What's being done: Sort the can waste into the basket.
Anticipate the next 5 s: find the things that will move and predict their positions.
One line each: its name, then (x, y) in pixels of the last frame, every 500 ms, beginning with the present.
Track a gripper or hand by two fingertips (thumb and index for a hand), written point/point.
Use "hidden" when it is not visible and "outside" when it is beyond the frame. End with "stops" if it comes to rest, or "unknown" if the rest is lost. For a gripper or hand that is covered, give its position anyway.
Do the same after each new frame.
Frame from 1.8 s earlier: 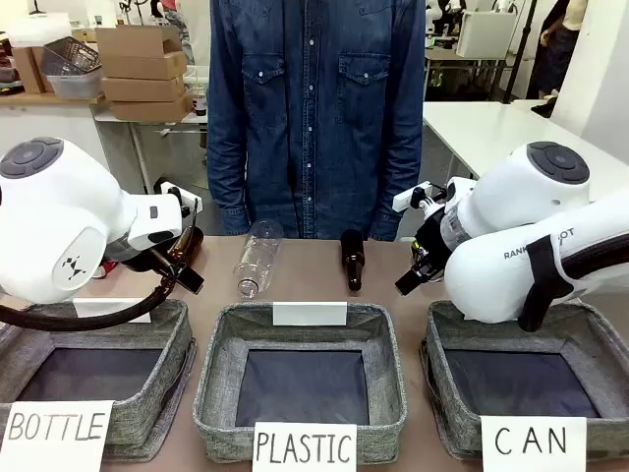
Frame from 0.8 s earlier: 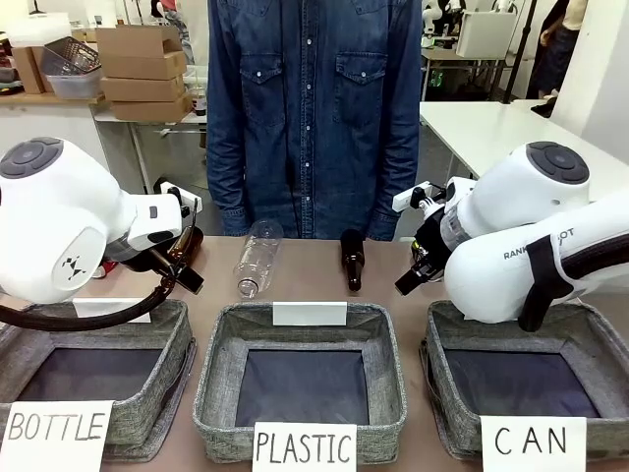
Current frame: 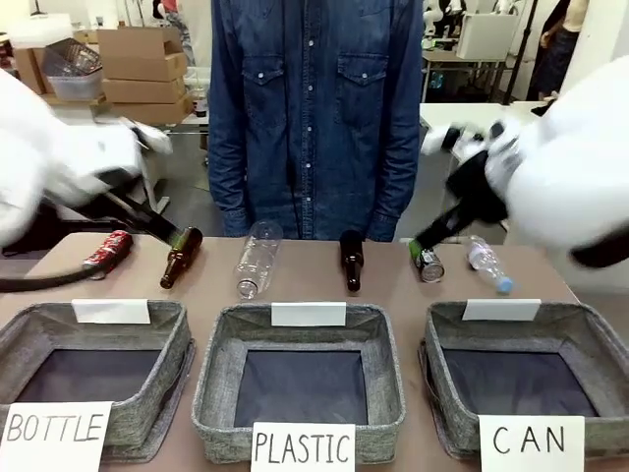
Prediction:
small water bottle with blue cap: (487, 263) (487, 263) (487, 263) (487, 263) (487, 263) (487, 263) (484, 249) (375, 172) (311, 78) (296, 201) (307, 352)
left gripper: (184, 241)/(175, 239) (167, 230)/(158, 224) (78, 190)/(69, 214) (59, 179)/(55, 226) (43, 170)/(44, 223) stops
right gripper: (411, 250)/(419, 244) (447, 213)/(459, 209) (495, 191)/(503, 206) (541, 149)/(532, 193) (550, 150)/(538, 198) (516, 162)/(520, 201) (557, 176)/(570, 214) (585, 182)/(600, 220) (564, 190)/(588, 224) (484, 209)/(522, 227) (470, 216)/(511, 230)
hand on the right: outside outside outside outside (395, 206)/(393, 215) (450, 253)/(476, 254) (464, 250)/(496, 247) (376, 150)/(365, 185) (329, 72)/(290, 84) (300, 179)/(289, 197) (300, 319)/(291, 360)

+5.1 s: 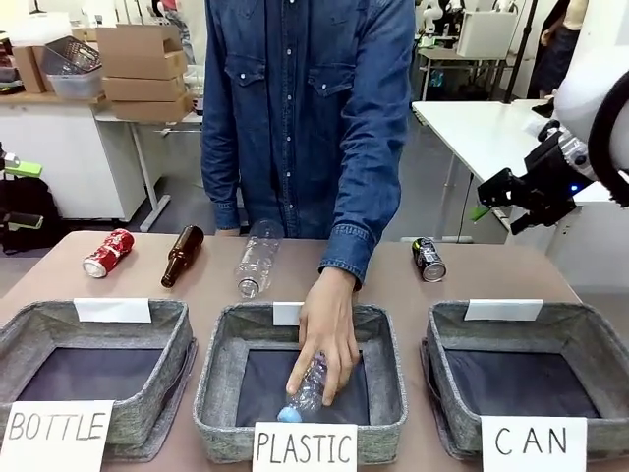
brown glass bottle: (182, 255) (182, 255) (182, 255) (182, 255) (182, 255) (182, 255) (181, 255) (197, 241) (270, 171) (291, 128) (256, 146)
black soda can: (427, 259) (427, 259) (427, 259) (427, 259) (427, 259) (431, 259) (434, 259) (436, 254) (484, 246) (562, 283) (569, 294)
right gripper: (472, 216)/(512, 230) (487, 216)/(527, 232) (448, 223)/(487, 230) (425, 244)/(462, 244) (411, 260)/(447, 257) (416, 262)/(446, 256) (420, 264)/(445, 256) (424, 261)/(447, 252) (470, 250)/(494, 240) (553, 290)/(566, 276) (559, 301)/(573, 286)
hand on the left: (238, 248)/(231, 262) outside outside outside outside outside (210, 227)/(199, 236) (215, 238)/(185, 248) (271, 150)/(291, 175) (277, 115)/(314, 124) (248, 129)/(283, 142)
hand on the right: (302, 346)/(291, 392) (303, 201)/(300, 213) (352, 237)/(356, 248) (355, 245)/(363, 255) (353, 246)/(361, 256) (360, 248)/(367, 259) (364, 250)/(371, 262) stops

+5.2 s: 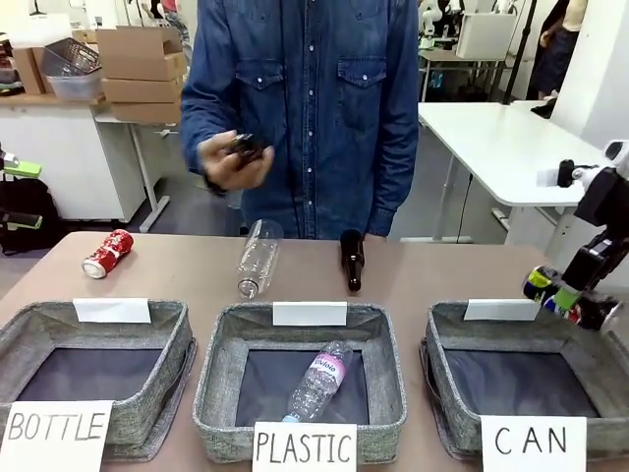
brown glass bottle: (243, 153) (169, 262) (95, 370) (84, 373) (78, 374) (71, 377) (65, 380) stops
large clear plastic bottle: (258, 259) (258, 259) (258, 259) (258, 259) (258, 259) (258, 259) (258, 259) (258, 259) (258, 259) (258, 259) (260, 245)
black soda can: (571, 299) (556, 341) (542, 383) stops
left gripper: (40, 171)/(41, 222) outside outside outside outside outside (17, 198)/(33, 262) (25, 212)/(23, 263) (32, 226)/(12, 264) (25, 247)/(6, 250) (42, 246)/(26, 240)
right gripper: (562, 305)/(575, 290) (561, 304)/(572, 284) (559, 304)/(568, 278) (551, 293)/(565, 267) (514, 239)/(532, 246) (512, 191)/(513, 216) (511, 152)/(498, 192) stops
hand on the left: (236, 135)/(270, 149) (177, 253)/(178, 267) (118, 371)/(86, 384) (113, 366)/(70, 383) (192, 206)/(179, 206) (215, 231)/(205, 237) (235, 248)/(227, 260) (240, 241)/(232, 252) (245, 234)/(237, 245) (254, 213)/(239, 225) (281, 227)/(264, 247)
hand on the right: (366, 250)/(372, 262) (363, 245)/(370, 257) (360, 241)/(367, 253) (357, 243)/(364, 255) (351, 250)/(358, 262) (345, 247)/(352, 259) (340, 244)/(347, 257) outside outside outside (363, 252)/(370, 264)

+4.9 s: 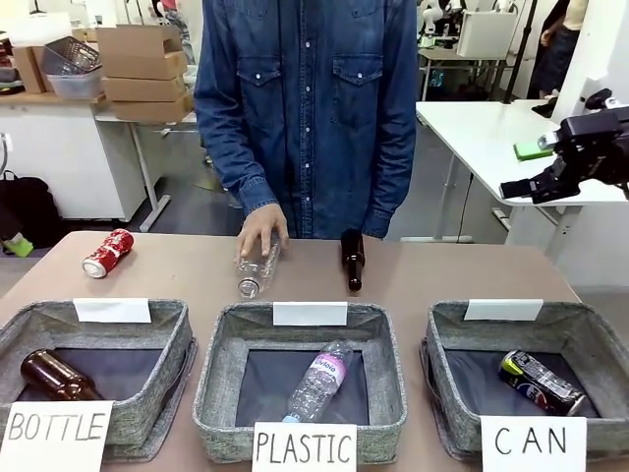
red soda can: (107, 254) (107, 254) (110, 253) (112, 251) (115, 251) (116, 248) (105, 238) (60, 218) (23, 203) (14, 207) (90, 221)
large clear plastic bottle: (258, 259) (272, 192) (271, 186) (269, 181) (263, 280) (281, 373) (295, 379) stops
small water bottle with blue cap: (319, 383) (319, 383) (319, 383) (319, 383) (321, 383) (331, 382) (347, 377) stops
left gripper: (30, 250)/(12, 245) (94, 232)/(82, 221) (106, 243)/(91, 229) (118, 253)/(101, 236) (123, 261)/(107, 243) (117, 263)/(107, 241) (102, 252)/(93, 232) (51, 241)/(41, 215) (8, 232)/(0, 202) (0, 234)/(0, 202) (79, 249)/(64, 216)
right gripper: (515, 151)/(501, 191) (515, 151)/(501, 191) (515, 151)/(501, 190) (514, 151)/(500, 190) (513, 151)/(499, 190) (514, 151)/(500, 190) (514, 151)/(500, 190) (514, 151)/(500, 190) (514, 151)/(500, 190) (514, 150)/(501, 189) (529, 144)/(519, 183)
hand on the left: (285, 246)/(265, 255) (266, 152)/(258, 216) (261, 145)/(261, 213) (256, 137)/(264, 209) (273, 229)/(266, 257) (294, 340)/(311, 352) (292, 332)/(307, 350) (266, 278)/(268, 293) (244, 238)/(236, 250) (234, 249)/(226, 262) (234, 249)/(226, 262)
hand on the right: (363, 252)/(370, 264) (363, 252)/(370, 264) (363, 251)/(370, 263) (363, 251)/(370, 263) (364, 250)/(371, 261) (366, 245)/(373, 257) (363, 245)/(370, 257) (351, 246)/(358, 258) (341, 246)/(347, 258) (338, 243)/(345, 256) (344, 244)/(351, 256)

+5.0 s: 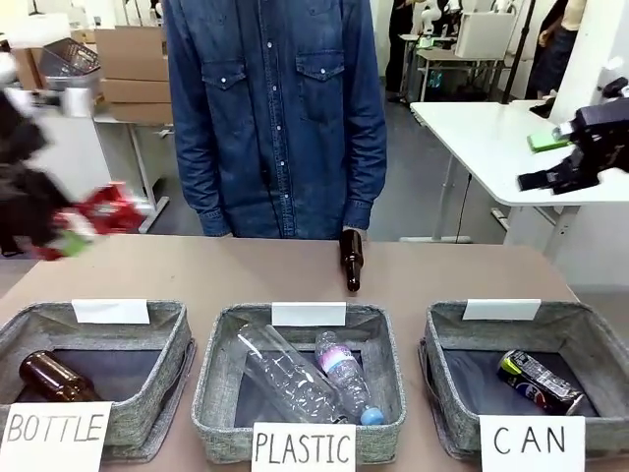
red soda can: (90, 221) (389, 284) (449, 304) (509, 324) (550, 345) (511, 375) (513, 391) stops
brown glass bottle: (352, 258) (352, 258) (336, 194) (320, 131) (307, 81) (302, 85) (265, 59) (149, 200) (115, 356) (111, 365) (106, 366)
black soda can: (542, 383) (542, 383) (542, 383) (542, 383) (543, 384) (552, 386) (565, 383) stops
left gripper: (79, 249)/(64, 216) (364, 313)/(342, 295) (430, 325)/(415, 323) (496, 337)/(488, 351) (550, 346)/(548, 374) (552, 344)/(555, 375) (553, 346)/(557, 381) (552, 346)/(556, 381) (551, 345)/(554, 380) (539, 343)/(542, 367) (479, 338)/(480, 330)
hand on the left: (234, 249)/(226, 262) outside outside outside (270, 207)/(266, 216) (283, 97)/(306, 117) (280, 44)/(271, 60) (171, 194)/(166, 222) (139, 341)/(98, 367) (169, 308)/(136, 326) (257, 221)/(253, 230)
hand on the right: (344, 244)/(351, 256) (362, 222)/(368, 228) (349, 171)/(338, 179) (336, 120)/(309, 129) (324, 79)/(289, 86) (320, 79)/(305, 69) (329, 207)/(326, 218) (360, 239)/(364, 250) (364, 238)/(370, 250) (360, 241)/(366, 252) (351, 247)/(358, 259)

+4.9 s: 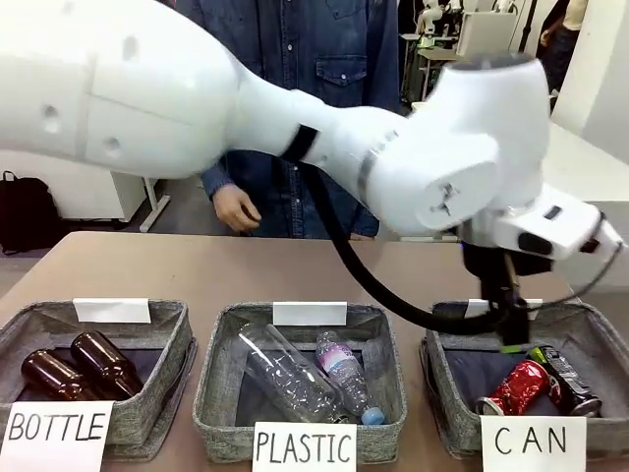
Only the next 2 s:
left gripper: (511, 351)/(515, 341) (350, 286)/(343, 284) (189, 221)/(170, 227) (75, 187)/(76, 216) (63, 174)/(67, 209)
right gripper: outside outside (519, 165)/(520, 198) (462, 160)/(473, 207) (450, 164)/(462, 210)
hand on the left: (259, 218)/(255, 227) (249, 232)/(243, 242) (238, 245)/(231, 258) (240, 247)/(232, 260) outside

